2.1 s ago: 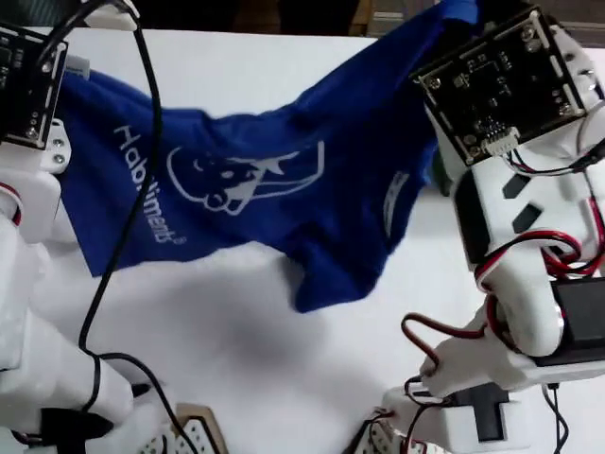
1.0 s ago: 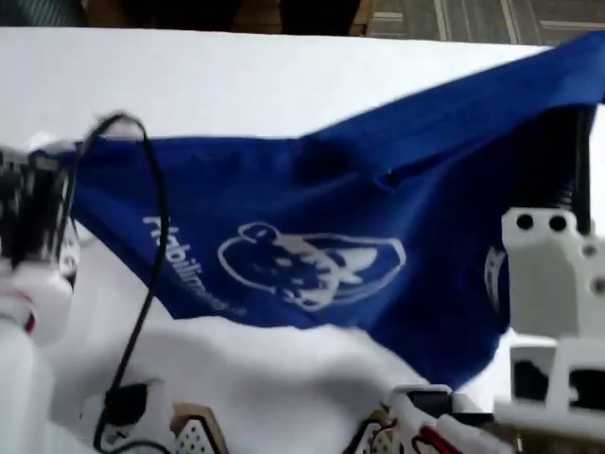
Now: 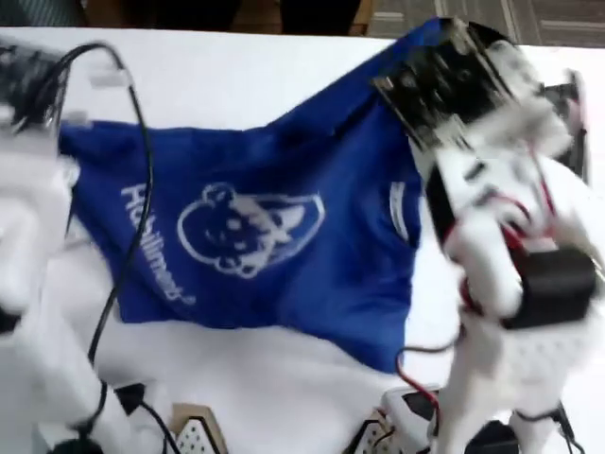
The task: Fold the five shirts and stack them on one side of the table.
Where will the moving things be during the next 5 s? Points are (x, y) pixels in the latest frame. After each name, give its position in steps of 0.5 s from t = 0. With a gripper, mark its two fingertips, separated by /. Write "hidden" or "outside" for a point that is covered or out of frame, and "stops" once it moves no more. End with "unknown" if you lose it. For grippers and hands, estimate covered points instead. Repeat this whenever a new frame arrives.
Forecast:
blue T-shirt with white print: (259, 208) (260, 208) (262, 219) (264, 229) (266, 239) (268, 244) (269, 245) (269, 245) (269, 245) (269, 245) (270, 238)
left gripper: (56, 131)/(64, 137) (104, 123)/(112, 128) (129, 140)/(136, 144) (123, 180)/(130, 184) (113, 220)/(121, 224) (120, 261)/(127, 264) (132, 287)/(146, 289) (130, 283)/(159, 293) (114, 244)/(140, 253) (120, 235)/(142, 241) (122, 213)/(140, 217)
right gripper: (454, 45)/(464, 41) (395, 75)/(404, 71) (366, 119)/(374, 114) (366, 156)/(374, 152) (378, 214)/(385, 210) (394, 268)/(401, 265) (397, 297)/(405, 293) (395, 307)/(399, 295) (401, 277)/(390, 257) (357, 227)/(350, 211) (354, 202)/(350, 188)

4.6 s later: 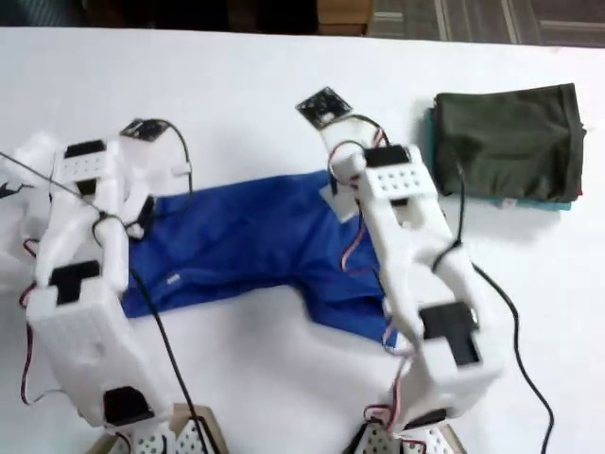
blue T-shirt with white print: (269, 245) (270, 236) stops
left gripper: (121, 234)/(143, 238) (123, 208)/(139, 212) (115, 193)/(129, 197) (119, 220)/(133, 225) (126, 256)/(140, 262) (130, 275)/(144, 282) (130, 275)/(144, 282) (130, 275)/(144, 282) (120, 270)/(135, 276) (114, 266)/(129, 271) (115, 268)/(130, 274)
right gripper: (348, 218)/(342, 201) (356, 198)/(352, 185) (357, 186)/(353, 173) (351, 224)/(346, 210) (344, 274)/(339, 260) (313, 320)/(310, 306) (323, 302)/(317, 286) (379, 301)/(375, 286) (388, 294)/(384, 279) (381, 277)/(376, 261) (348, 267)/(343, 252)

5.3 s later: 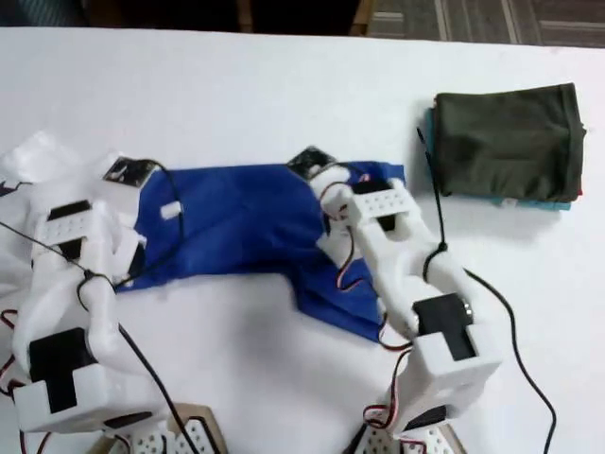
blue T-shirt with white print: (270, 234) (273, 236) (273, 236) (273, 236) (273, 236) (273, 236) (273, 235) (271, 233) (270, 230) (265, 225) (261, 220)
right gripper: (340, 258)/(336, 244) (354, 268)/(350, 253) (343, 284)/(337, 268) (332, 301)/(324, 283) (326, 317)/(315, 297) (328, 331)/(312, 309) (332, 330)/(316, 309) (340, 306)/(330, 293) (346, 278)/(341, 270) (344, 229)/(340, 221) (343, 180)/(339, 172)

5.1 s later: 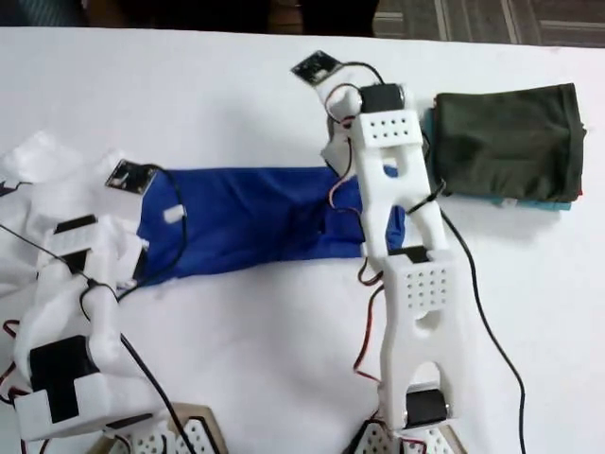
left gripper: (121, 277)/(135, 283) (121, 277)/(135, 283) (121, 277)/(135, 283) (121, 277)/(135, 283) (121, 277)/(135, 283) (121, 277)/(135, 283) (119, 273)/(133, 278) (116, 267)/(131, 272) (114, 259)/(133, 262) (114, 246)/(141, 247) (130, 240)/(148, 240)
right gripper: (342, 170)/(338, 162) (325, 198)/(321, 189) (308, 225)/(303, 215) (297, 232)/(292, 221) (291, 215)/(286, 204) (335, 205)/(330, 194) (358, 191)/(353, 181) (372, 176)/(368, 166) (385, 180)/(380, 169) (394, 213)/(389, 200) (400, 270)/(394, 257)

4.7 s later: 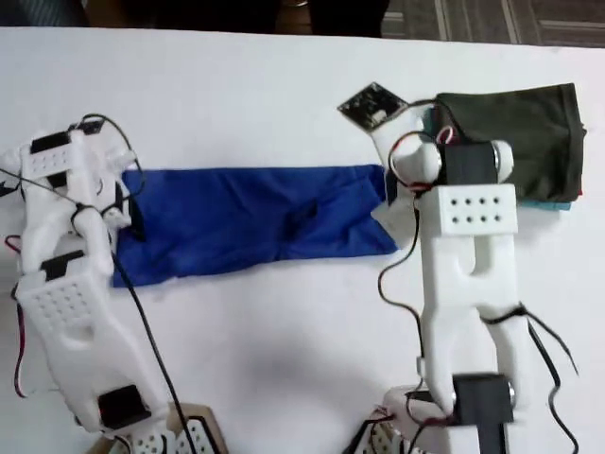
blue T-shirt with white print: (260, 219) (262, 220) (225, 235) (221, 239) (241, 234) (253, 231) (247, 232) (242, 231) (238, 231) (242, 231) (268, 227)
left gripper: (114, 241)/(144, 240) (141, 239)/(150, 239) (87, 262)/(96, 261) (111, 270)/(120, 269) (185, 227)/(193, 231) (199, 215)/(207, 219) (159, 206)/(168, 210) (147, 205)/(156, 209) (134, 204)/(144, 207) (143, 203)/(152, 206) (243, 205)/(251, 211)
right gripper: (398, 226)/(393, 213) (402, 300)/(395, 286) (411, 334)/(406, 323) (412, 336)/(407, 325) (412, 337)/(407, 326) (379, 317)/(374, 306) (296, 264)/(290, 253) (269, 255)/(264, 245) (243, 247)/(237, 236) (308, 192)/(302, 184) (424, 269)/(420, 257)

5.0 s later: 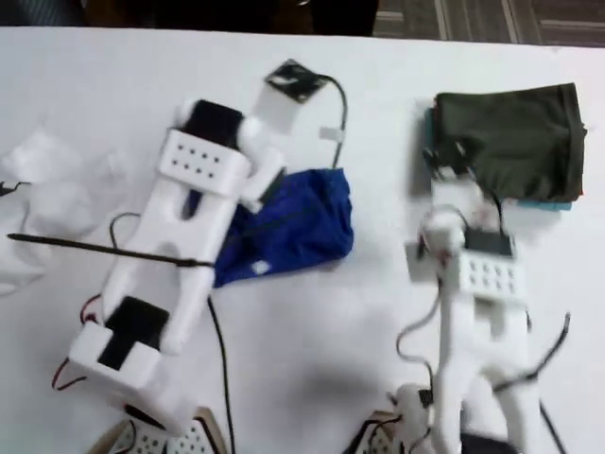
blue T-shirt with white print: (268, 227) (278, 223) (282, 219) stops
left gripper: (243, 205)/(251, 211) (295, 200)/(303, 205) (323, 197)/(333, 203) (320, 171)/(356, 178) (314, 205)/(325, 212) (331, 236)/(340, 242) (291, 201)/(301, 206) (331, 229)/(340, 235) (343, 255)/(352, 261) (319, 246)/(329, 251) (262, 241)/(272, 246)
right gripper: (424, 269)/(420, 257) (441, 332)/(437, 323) stops

